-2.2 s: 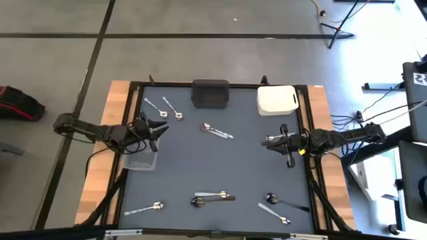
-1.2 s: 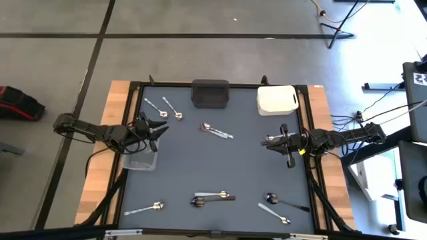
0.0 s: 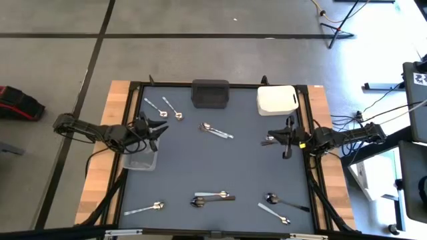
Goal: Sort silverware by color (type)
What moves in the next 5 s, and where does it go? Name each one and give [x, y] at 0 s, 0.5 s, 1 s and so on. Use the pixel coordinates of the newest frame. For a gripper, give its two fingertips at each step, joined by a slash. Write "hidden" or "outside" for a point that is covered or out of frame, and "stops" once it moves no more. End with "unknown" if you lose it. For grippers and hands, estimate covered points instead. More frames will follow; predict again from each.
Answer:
small silver spoon: [280, 136] [280, 136] [280, 136] [280, 136] [280, 136] [280, 137] [279, 138] [277, 130] [276, 120] hidden hidden
robot's left gripper: [166, 121]/[168, 125] [162, 117]/[163, 121] [163, 120]/[164, 125] [170, 118]/[170, 123] [170, 119]/[170, 124] [170, 118]/[170, 124] [170, 118]/[170, 123] [169, 118]/[170, 123] [171, 118]/[171, 123] [174, 119]/[174, 124] [175, 118]/[175, 124]
robot's right gripper: [269, 133]/[269, 133] [267, 127]/[267, 127] [268, 121]/[268, 121] [273, 129]/[273, 129] [274, 138]/[276, 135] [274, 139]/[276, 135] [275, 137]/[276, 137] [270, 126]/[270, 126] [267, 109]/[267, 109] [270, 96]/[270, 96] [271, 97]/[271, 97]

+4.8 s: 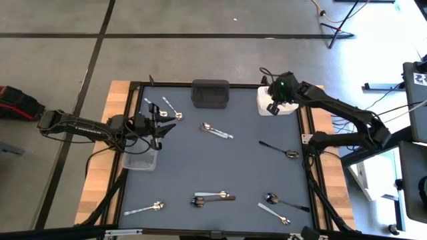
robot's right gripper: [271, 95]/[271, 95] [271, 99]/[271, 99] [271, 100]/[271, 100] [263, 98]/[266, 94] [241, 109]/[242, 104] [223, 127]/[224, 121] [213, 136]/[213, 131] [213, 137]/[214, 132] [214, 136]/[215, 131] [215, 137]/[215, 136] [215, 138]/[216, 136]

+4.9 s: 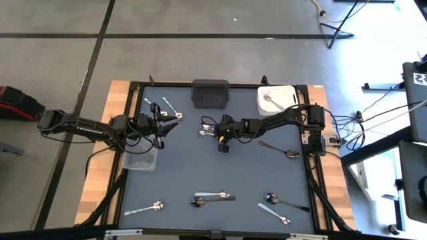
small silver spoon: [211, 135] [211, 135] [218, 135] [235, 120] [252, 104] [267, 92] [270, 95] [271, 98] [271, 100] stops
robot's left gripper: [177, 118]/[178, 123] [177, 118]/[178, 123] [177, 118]/[178, 123] [177, 118]/[178, 123] [177, 118]/[178, 123] [177, 118]/[178, 123] [177, 118]/[178, 123] [177, 118]/[178, 123] [177, 118]/[178, 123] [177, 118]/[178, 123] [197, 136]/[197, 142]
robot's right gripper: [215, 137]/[215, 135] [215, 137]/[215, 137] [220, 136]/[220, 135] [234, 126]/[234, 126] [257, 104]/[258, 103] [268, 95]/[269, 94] [273, 98]/[274, 97] [272, 99]/[273, 98] [258, 105]/[261, 100] [239, 141]/[239, 134] [231, 166]/[229, 160]

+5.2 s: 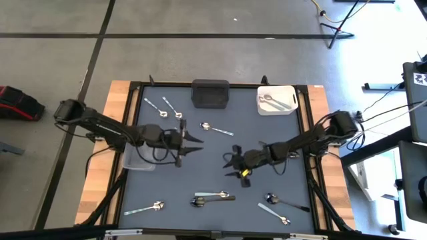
silver spoon with broad handle: [213, 194] [213, 194] [212, 191] [213, 185] [223, 168] [244, 142] [255, 129] [266, 116] [274, 105] stops
robot's left gripper: [203, 144]/[203, 149] [198, 162]/[196, 167] [195, 167]/[193, 172] [192, 171]/[190, 176] [178, 179]/[175, 184] [177, 166]/[175, 171] [177, 166]/[175, 171] [177, 166]/[175, 171] [177, 167]/[175, 172] [177, 167]/[175, 172] [175, 171]/[173, 176]
robot's right gripper: [225, 176]/[224, 169] [213, 197]/[211, 190] [211, 194]/[211, 187] [211, 188]/[211, 187] [221, 169]/[221, 169] [245, 143]/[245, 142] [267, 115]/[268, 115] [273, 104]/[274, 104] [277, 103]/[278, 102] [263, 108]/[267, 103] [256, 151]/[258, 145]

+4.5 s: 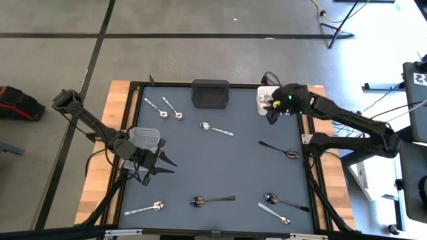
silver spoon with broad handle: [274, 213] hidden hidden hidden hidden hidden hidden [252, 207] [248, 183] [256, 141] [268, 114]
robot's right gripper: [263, 108]/[267, 103] [256, 151]/[258, 145] [255, 193]/[257, 188] [254, 218]/[256, 213] [268, 215]/[270, 211] [267, 212]/[269, 208] [266, 209]/[266, 209] [254, 210]/[254, 210] [235, 184]/[235, 183] [248, 138]/[249, 137] [263, 111]/[263, 110]

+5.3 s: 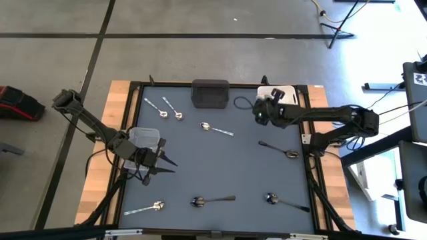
large dark spoon: [211, 200] [211, 200] [211, 200] [211, 200] [211, 200] [211, 200] [211, 197] [210, 176] [207, 145] [209, 126] [211, 108]
robot's left gripper: [177, 166]/[175, 171] [177, 166]/[175, 171] [177, 166]/[175, 171] [183, 172]/[181, 177] [181, 175]/[179, 180] [181, 174]/[179, 180] [181, 174]/[179, 180] [181, 174]/[179, 179] [182, 174]/[180, 179] [183, 170]/[181, 175] [185, 165]/[184, 170]
robot's right gripper: [265, 100]/[265, 100] [272, 96]/[272, 95] [261, 104]/[265, 99] [227, 162]/[227, 155] [216, 191]/[215, 184] [211, 201]/[210, 194] [213, 194]/[213, 194] [211, 189]/[211, 189] [208, 145]/[208, 145] [214, 99]/[214, 99] [211, 88]/[212, 88]

